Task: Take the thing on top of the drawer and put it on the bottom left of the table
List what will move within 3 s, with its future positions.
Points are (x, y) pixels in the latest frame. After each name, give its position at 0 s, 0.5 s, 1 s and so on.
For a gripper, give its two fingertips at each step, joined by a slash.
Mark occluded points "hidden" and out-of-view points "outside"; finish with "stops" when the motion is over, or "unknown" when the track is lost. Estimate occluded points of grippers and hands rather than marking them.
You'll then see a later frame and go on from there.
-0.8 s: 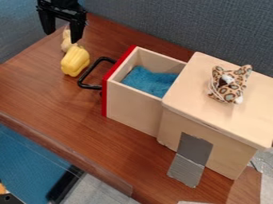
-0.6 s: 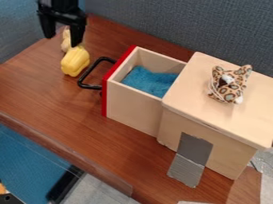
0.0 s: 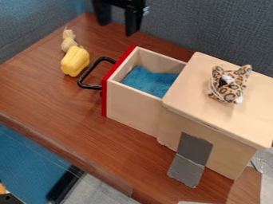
leopard-print plush toy: (229, 84) (229, 84) (229, 84) (227, 83) (176, 84) (113, 86) (76, 87)
black robot gripper: (104, 24)/(130, 35) (176, 45)/(206, 62) (201, 76)/(228, 98) (208, 91)/(226, 108) (157, 94)/(171, 107) (94, 97)/(106, 109) (56, 99)/(67, 110)

